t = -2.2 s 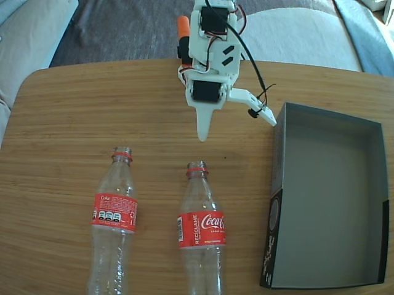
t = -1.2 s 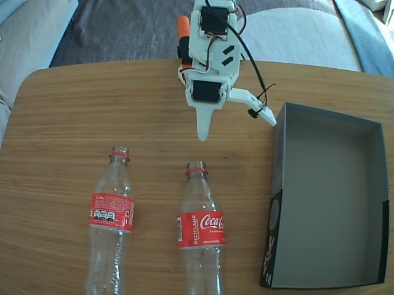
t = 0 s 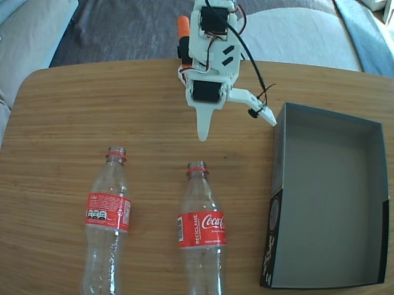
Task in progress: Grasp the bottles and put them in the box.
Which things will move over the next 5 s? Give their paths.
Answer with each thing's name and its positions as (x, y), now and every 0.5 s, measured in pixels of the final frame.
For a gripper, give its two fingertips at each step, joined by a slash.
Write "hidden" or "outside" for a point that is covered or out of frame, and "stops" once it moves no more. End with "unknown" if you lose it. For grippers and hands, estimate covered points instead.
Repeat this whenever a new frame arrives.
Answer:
gripper: (205, 138)/(205, 139) (204, 136)/(204, 136) (199, 150)/(199, 150) (208, 160)/(209, 160) (202, 150)/(249, 151) (193, 171)/(238, 175) (181, 179)/(225, 178) (179, 188)/(221, 188) (182, 183)/(222, 183) (181, 186)/(221, 186) (182, 188)/(221, 188)

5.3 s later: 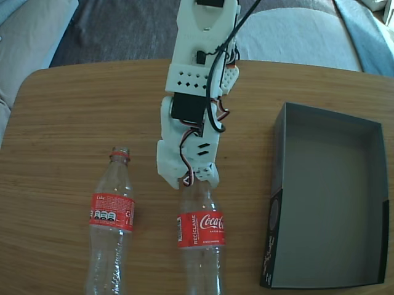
clear plastic Coca-Cola bottle: (202, 236) (185, 241) (187, 239) (196, 234) (207, 227) (277, 212) (319, 197) (337, 195) (327, 199) (319, 201) (321, 200)
gripper: (181, 189)/(211, 189) (176, 192)/(191, 192) (176, 193)/(190, 194) (186, 182)/(200, 182) (205, 167)/(220, 171) (265, 138)/(280, 140) (305, 115)/(319, 116) (314, 119)/(326, 120) (307, 129)/(319, 130) stops

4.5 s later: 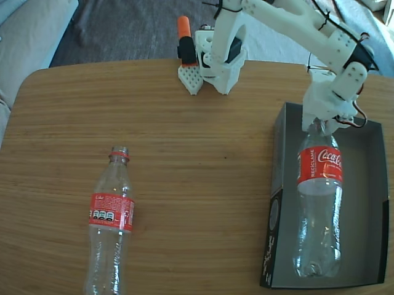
clear plastic Coca-Cola bottle: (319, 201) (321, 200) (319, 202) (325, 206) (309, 203) (316, 204) stops
gripper: (306, 130)/(317, 133) (307, 131)/(318, 133) (307, 133)/(331, 138) (311, 152)/(341, 162) (257, 168)/(292, 179) (180, 172)/(217, 183) (130, 154)/(166, 163) (111, 154)/(145, 165) (98, 153)/(134, 158) (109, 155)/(144, 158) (105, 165)/(140, 169)

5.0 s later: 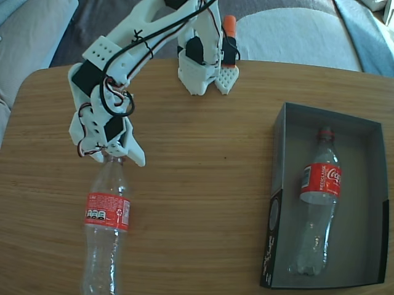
clear plastic Coca-Cola bottle: (106, 227) (116, 229) (108, 228) (96, 229) (92, 227) (102, 230) (179, 224) (289, 201) (348, 186) (356, 186) (364, 186)
gripper: (104, 164)/(139, 168) (108, 167)/(140, 172) (105, 173)/(138, 177) (105, 172)/(118, 174) (104, 170)/(114, 172) (131, 169)/(142, 173) (204, 161)/(218, 165) (296, 121)/(310, 123) (330, 112)/(343, 113) (347, 126)/(358, 127) (351, 125)/(361, 126)

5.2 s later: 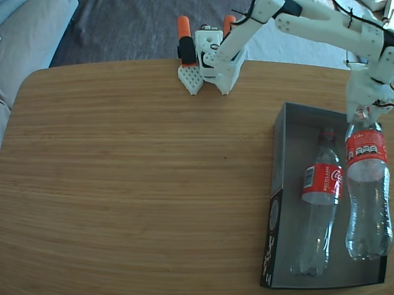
clear plastic Coca-Cola bottle: (318, 205) (318, 205) (318, 205) (313, 204) (308, 203) (312, 204) stops
clear plastic Coca-Cola bottle: (368, 186) (368, 189) (364, 196) (360, 206) (357, 210) (350, 209) stops
gripper: (352, 122)/(362, 123) (356, 121)/(366, 123) (354, 134)/(364, 136) (353, 137)/(365, 140) (351, 145)/(375, 153) (329, 157)/(358, 173) (284, 139)/(285, 140) (249, 129)/(249, 130) (227, 119)/(227, 120) (224, 120)/(224, 120) (221, 128)/(221, 128)

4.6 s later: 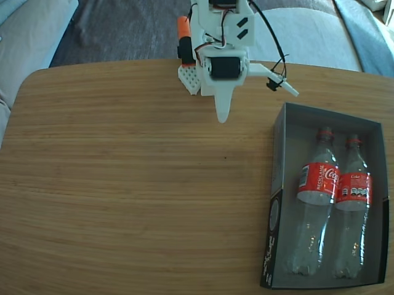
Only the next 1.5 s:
gripper: (223, 121)/(223, 121) (221, 129)/(221, 129) (223, 133)/(223, 133) (218, 134)/(218, 134)

